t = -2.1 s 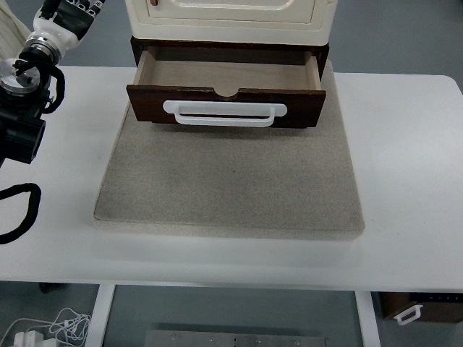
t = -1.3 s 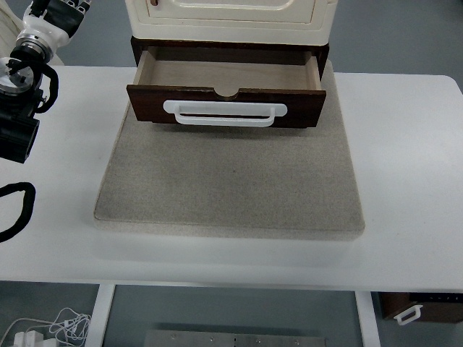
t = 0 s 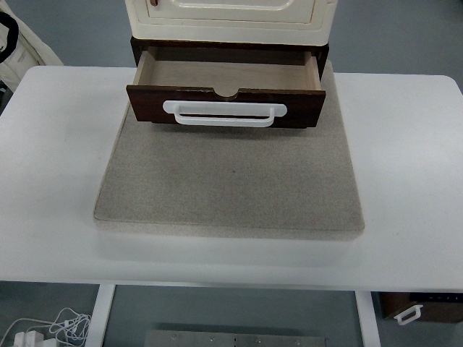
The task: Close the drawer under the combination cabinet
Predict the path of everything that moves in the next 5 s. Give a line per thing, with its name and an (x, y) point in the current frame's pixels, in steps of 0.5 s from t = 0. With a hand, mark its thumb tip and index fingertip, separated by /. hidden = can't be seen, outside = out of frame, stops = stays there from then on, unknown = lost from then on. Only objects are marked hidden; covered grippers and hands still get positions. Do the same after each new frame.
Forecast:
black and white robot hand: outside outside outside outside (327, 131)/(394, 41) (295, 208)/(357, 152) (248, 224)/(297, 184) (243, 205)/(286, 166) (237, 201)/(279, 162) (228, 198)/(268, 161) (223, 181)/(259, 144)

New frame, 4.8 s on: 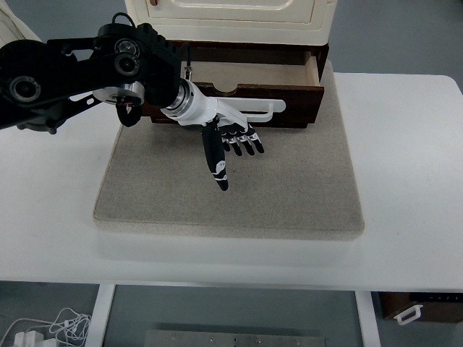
dark wooden drawer with white handle: (227, 85) (228, 80) (228, 76) (229, 74) stops
black and white robot hand: (225, 189)/(263, 152) (221, 171)/(254, 133) (216, 155)/(244, 117) (210, 144)/(236, 107) (210, 136)/(234, 98) (227, 143)/(256, 102) (299, 121)/(344, 64) outside outside outside outside

